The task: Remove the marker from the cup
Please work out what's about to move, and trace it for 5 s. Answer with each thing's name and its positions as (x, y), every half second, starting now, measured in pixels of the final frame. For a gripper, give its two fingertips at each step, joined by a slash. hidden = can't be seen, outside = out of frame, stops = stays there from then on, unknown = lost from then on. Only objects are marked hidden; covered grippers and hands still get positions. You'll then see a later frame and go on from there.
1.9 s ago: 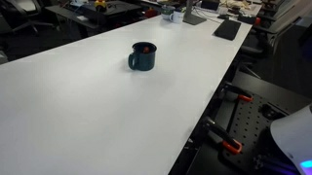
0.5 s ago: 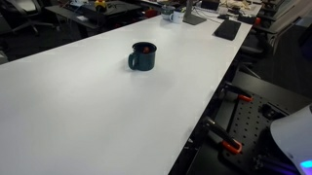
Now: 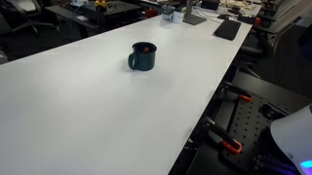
gripper: outside outside outside outside outside outside outside outside outside (164, 1)/(146, 2) (160, 11)/(142, 12)

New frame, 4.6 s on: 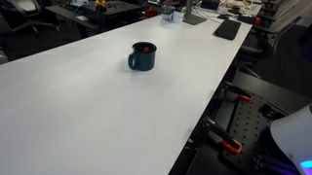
gripper: (163, 3)/(145, 5) (160, 10)/(142, 11) (160, 18)/(142, 21) (159, 24)/(142, 27) (160, 26)/(143, 29) (160, 28)/(143, 31) (158, 33)/(142, 36) (156, 38)/(139, 42) (156, 39)/(140, 44) (155, 43)/(140, 47) (157, 45)/(141, 50)

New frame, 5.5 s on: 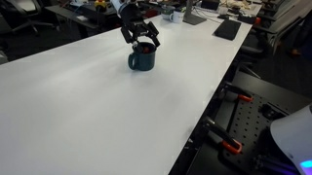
gripper: (158, 47)/(142, 51) (158, 48)/(143, 52) (156, 52)/(148, 54) (153, 54)/(153, 54) (154, 54)/(152, 54) (153, 54)/(153, 54) (147, 43)/(147, 43) (148, 37)/(145, 39) (152, 36)/(142, 42) (152, 35)/(139, 42) (153, 37)/(140, 44)

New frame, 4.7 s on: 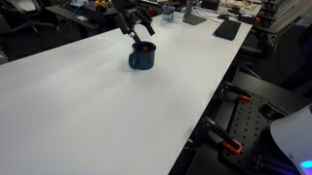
white marker with red cap: (143, 56) (143, 56) (143, 56) (143, 56) (143, 56) (143, 55) (144, 54) (141, 49) (139, 40) (141, 32) (144, 33)
gripper: (152, 35)/(139, 42) (154, 38)/(141, 45) (154, 42)/(141, 48) (154, 45)/(141, 52) (154, 48)/(145, 53) (152, 50)/(149, 51) (153, 49)/(151, 50) (149, 44)/(147, 45) (146, 34)/(144, 35) (149, 26)/(147, 27) (155, 19)/(153, 21)

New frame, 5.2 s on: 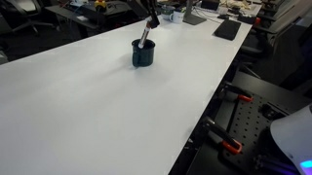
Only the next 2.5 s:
white marker with red cap: (146, 34) (148, 45) (151, 57) (151, 59) stops
gripper: (156, 26)/(154, 28) (156, 43)/(154, 46) (158, 51)/(157, 53) (161, 53)/(160, 54) (162, 52)/(159, 55) (162, 50)/(158, 56)

